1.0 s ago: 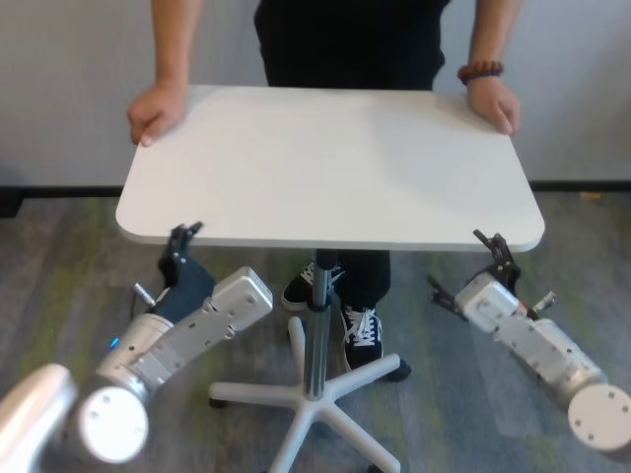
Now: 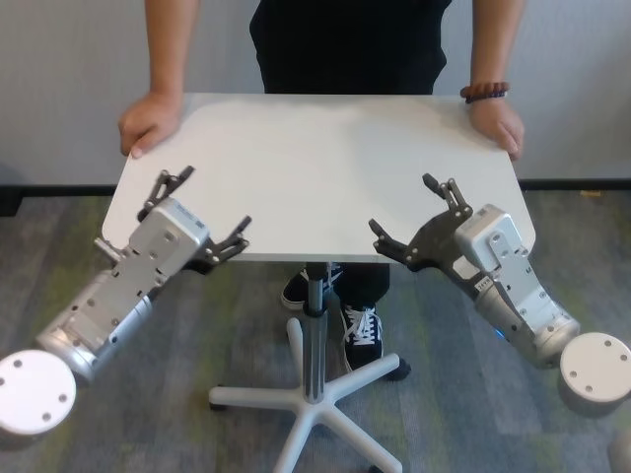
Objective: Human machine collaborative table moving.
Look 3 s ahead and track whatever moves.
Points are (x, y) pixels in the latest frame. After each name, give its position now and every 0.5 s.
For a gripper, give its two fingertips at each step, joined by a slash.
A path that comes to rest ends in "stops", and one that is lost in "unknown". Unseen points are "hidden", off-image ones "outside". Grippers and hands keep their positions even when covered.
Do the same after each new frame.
left gripper: (190, 169)/(248, 219) (173, 151)/(232, 201) (156, 133)/(215, 183) (156, 133)/(216, 183) (156, 133)/(216, 183) stops
right gripper: (426, 177)/(372, 223) (420, 167)/(366, 213) (415, 156)/(361, 204) (415, 157)/(361, 205) (418, 154)/(363, 204) (417, 149)/(362, 202) (416, 148)/(360, 202)

